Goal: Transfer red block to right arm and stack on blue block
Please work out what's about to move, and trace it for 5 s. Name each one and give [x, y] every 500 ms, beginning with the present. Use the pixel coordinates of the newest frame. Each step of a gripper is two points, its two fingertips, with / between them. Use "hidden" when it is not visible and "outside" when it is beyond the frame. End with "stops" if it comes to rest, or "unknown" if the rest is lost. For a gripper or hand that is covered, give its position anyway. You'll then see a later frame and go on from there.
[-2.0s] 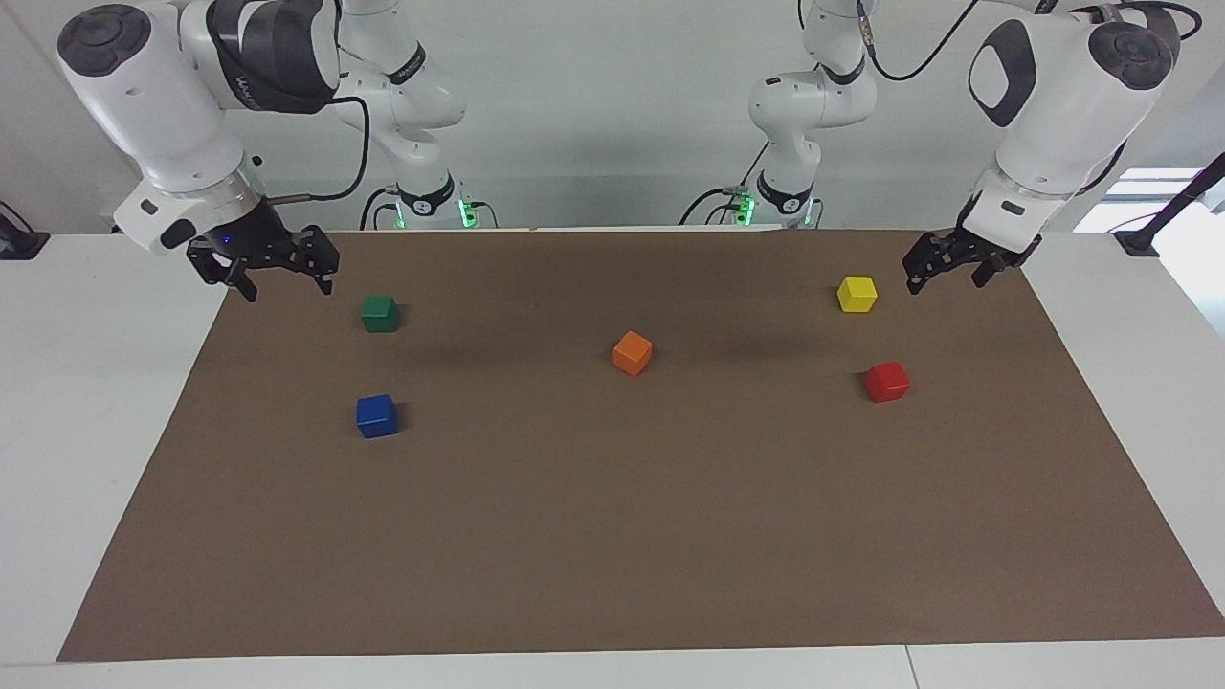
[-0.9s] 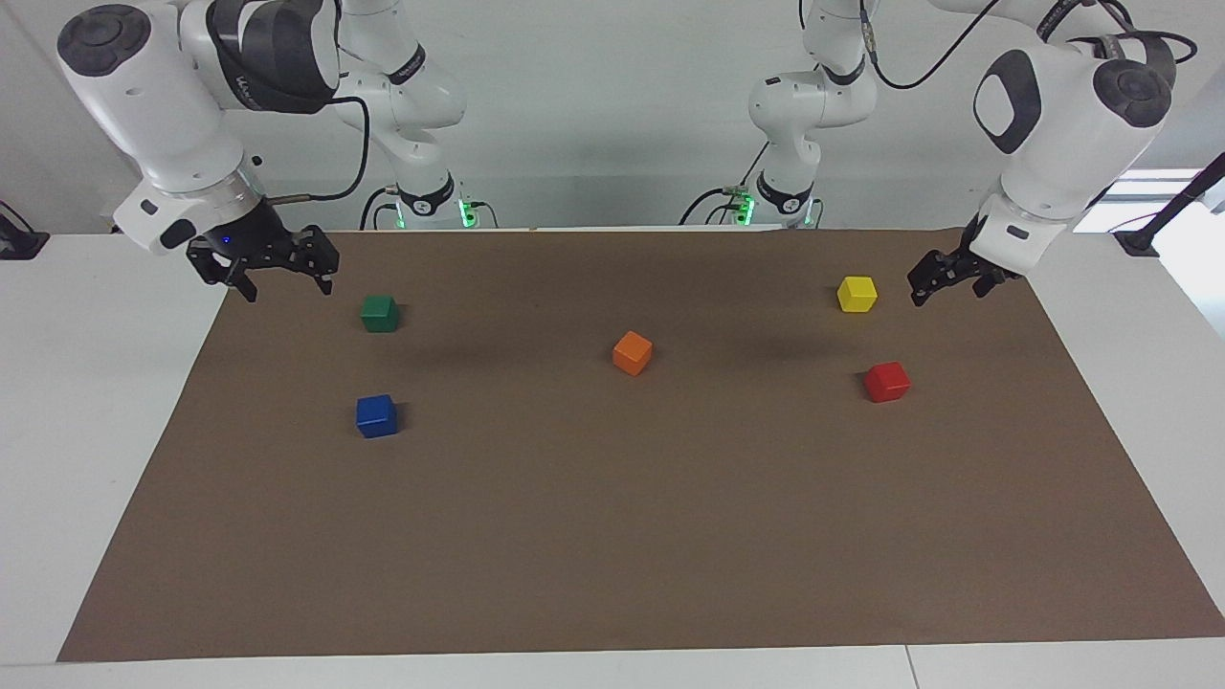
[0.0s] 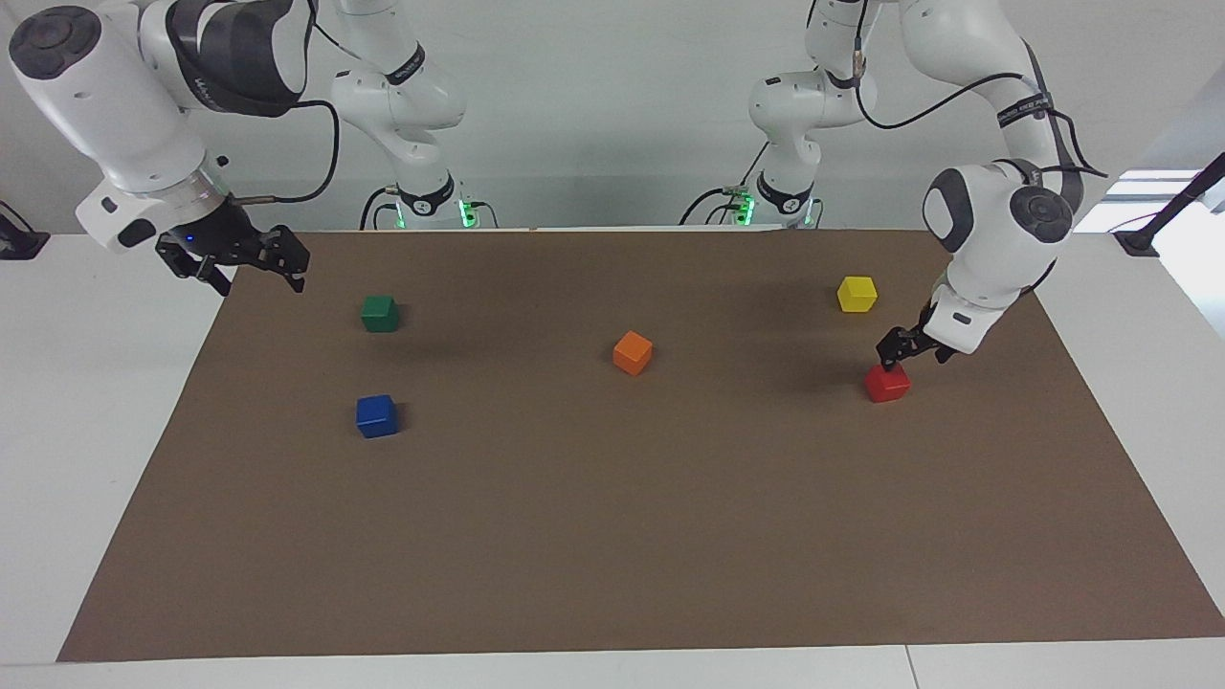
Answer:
red block: [886, 381] [886, 381] [886, 381] [886, 381] [892, 366] [872, 340] [820, 314] [756, 300] [689, 291] [640, 291] [630, 299]
robot's left gripper: [887, 369]/[937, 361] [876, 382]/[924, 374] [866, 385]/[912, 377] [864, 388]/[901, 381] [876, 376]/[898, 364] [860, 351]/[869, 330] [810, 332]/[807, 303] [729, 316]/[725, 286] [664, 305]/[658, 275] [625, 309]/[615, 280] [629, 321]/[615, 292]
robot's right gripper: [229, 289]/[297, 286] [270, 298]/[333, 288] [362, 314]/[397, 284] [447, 300]/[450, 264] [485, 315]/[466, 282] [521, 301]/[495, 279] [537, 299]/[509, 278] [572, 311]/[540, 291] [590, 313]/[560, 291] [607, 333]/[583, 307] [609, 348]/[586, 313]

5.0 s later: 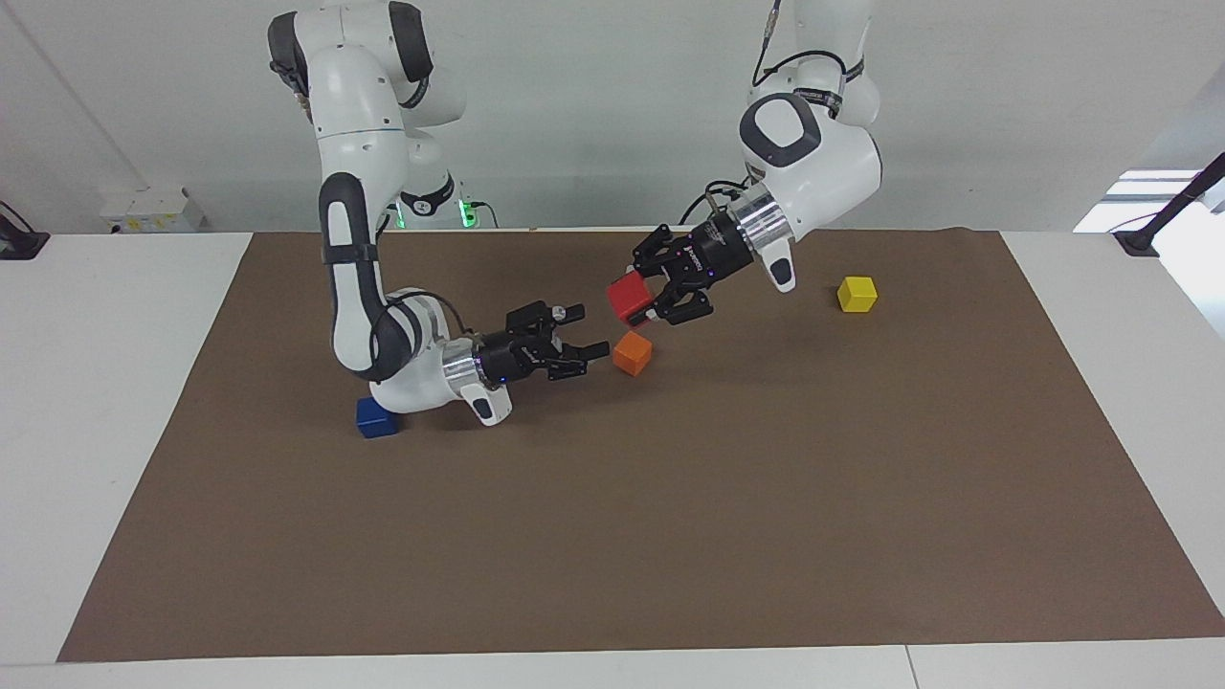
robot's left gripper: [628, 321]/[615, 292] [630, 324]/[616, 295] [630, 325]/[617, 296] [631, 327]/[617, 297] [631, 327]/[618, 298] [631, 327]/[618, 298] [631, 327]/[618, 298] [631, 328]/[618, 299] [632, 328]/[618, 299] [633, 329]/[619, 299] [660, 342]/[634, 293]
robot's right gripper: [609, 347]/[586, 312] [615, 344]/[594, 310] [619, 335]/[598, 308] [620, 327]/[599, 304] [629, 323]/[607, 301] [639, 330]/[618, 307] [651, 329]/[632, 306] [653, 329]/[635, 308] [656, 325]/[645, 311] stops

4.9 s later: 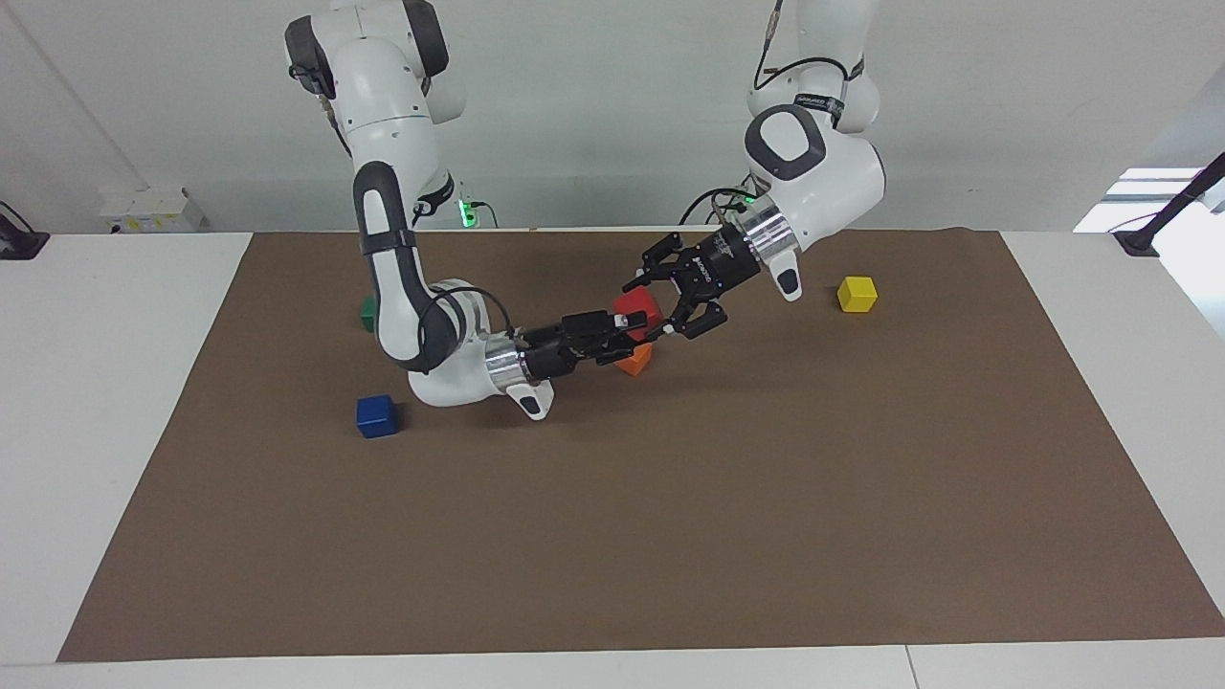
red block: [637, 312] [637, 313] [637, 314] [572, 329] [481, 350] [399, 374] [356, 405] [360, 417] [369, 403] [354, 395] [350, 395]
robot's left gripper: [646, 336]/[626, 295] [728, 354]/[698, 301] [808, 356]/[782, 309] [861, 335]/[852, 299] [892, 294]/[921, 281] [911, 289]/[957, 283] [925, 268]/[981, 266] stops
robot's right gripper: [657, 331]/[647, 318] [657, 334]/[647, 321] [657, 335]/[648, 323] [604, 340]/[607, 329] [475, 372]/[496, 365] [380, 394]/[414, 391] [337, 423]/[376, 417] [344, 439]/[382, 434] [354, 417]/[390, 415] [340, 412]/[376, 410] [333, 412]/[369, 410]

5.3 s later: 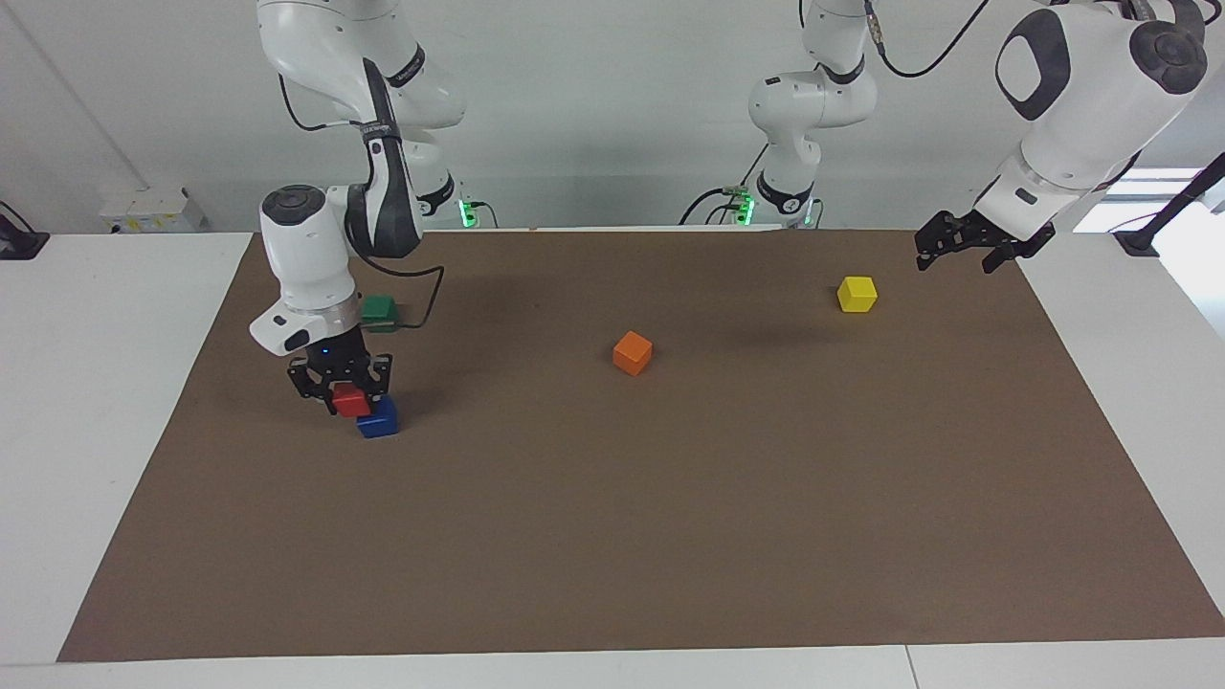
robot's right gripper: [336, 412]/[371, 411] [340, 417]/[375, 416] [344, 423]/[379, 421] [348, 421]/[383, 417] [348, 420]/[383, 417] [347, 420]/[385, 416] [335, 416]/[393, 410] [327, 393]/[387, 388] [315, 320]/[378, 313] [277, 291]/[345, 285] [273, 293]/[342, 287]

